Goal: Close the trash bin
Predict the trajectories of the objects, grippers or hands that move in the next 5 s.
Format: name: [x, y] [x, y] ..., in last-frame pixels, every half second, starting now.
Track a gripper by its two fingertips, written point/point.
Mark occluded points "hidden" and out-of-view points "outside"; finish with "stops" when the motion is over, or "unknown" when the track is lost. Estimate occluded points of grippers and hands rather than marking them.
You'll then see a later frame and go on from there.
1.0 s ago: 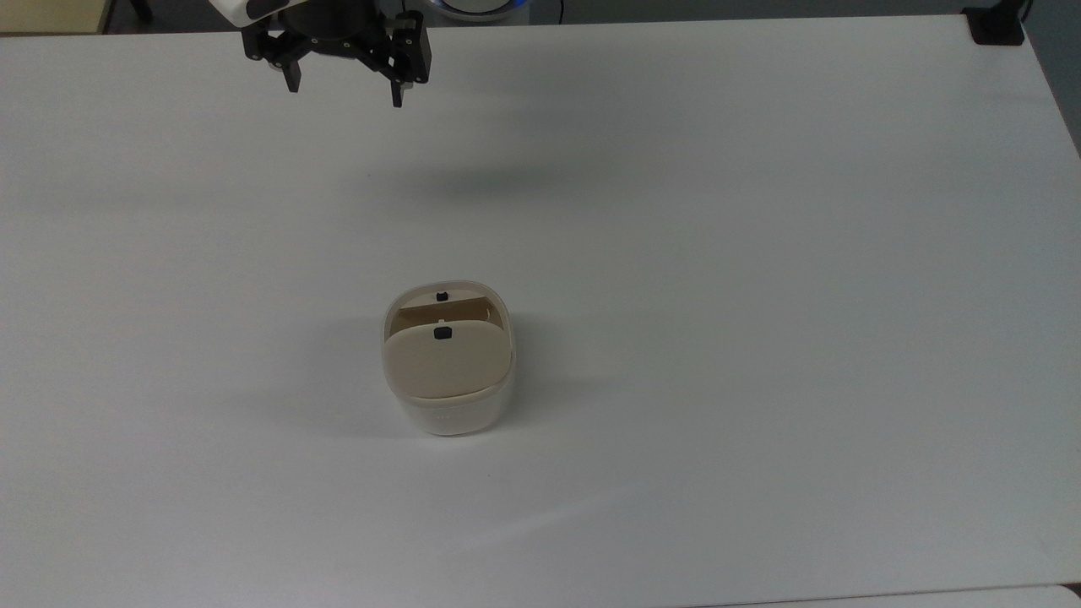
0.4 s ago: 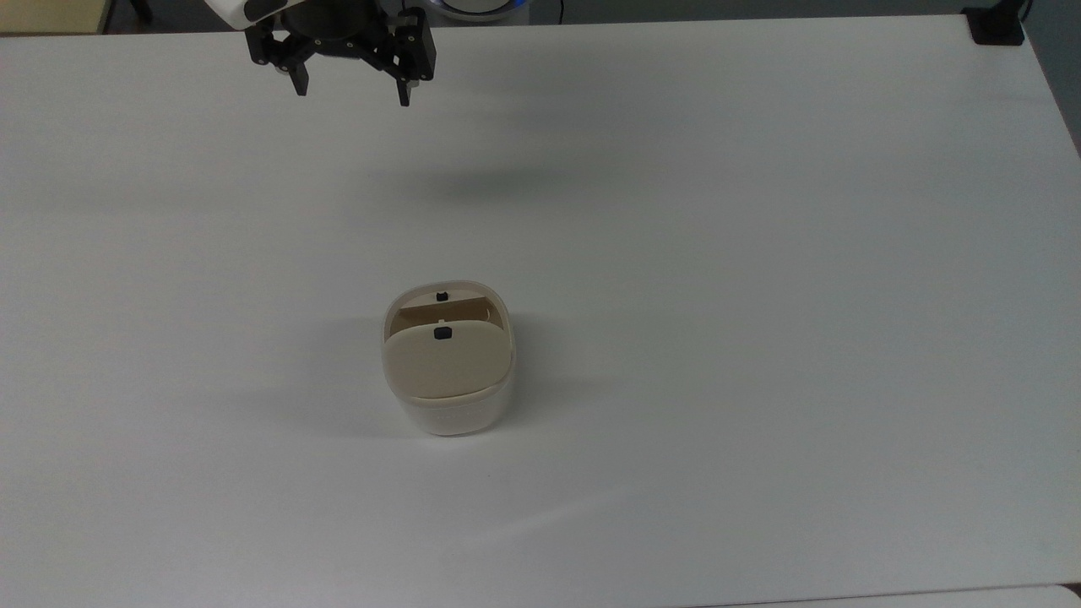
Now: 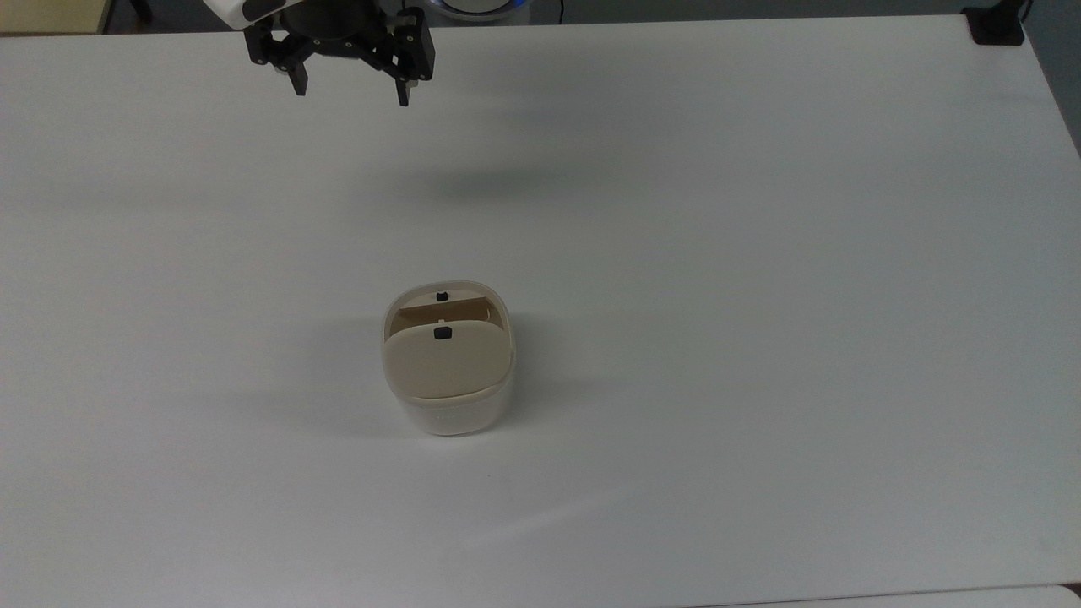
beige trash bin lid: [448, 360] [448, 360] [448, 360] [448, 360] [447, 358] [446, 355] [446, 343] stops
gripper: [309, 91]/[402, 101] [324, 97]/[395, 104] [374, 143]/[402, 143] [421, 242]/[429, 242] [441, 360]/[448, 360] [453, 359]/[460, 359] [452, 319]/[457, 320] [458, 311]/[461, 311] [457, 309]/[460, 309] [412, 170]/[467, 171] [380, 81]/[471, 81]

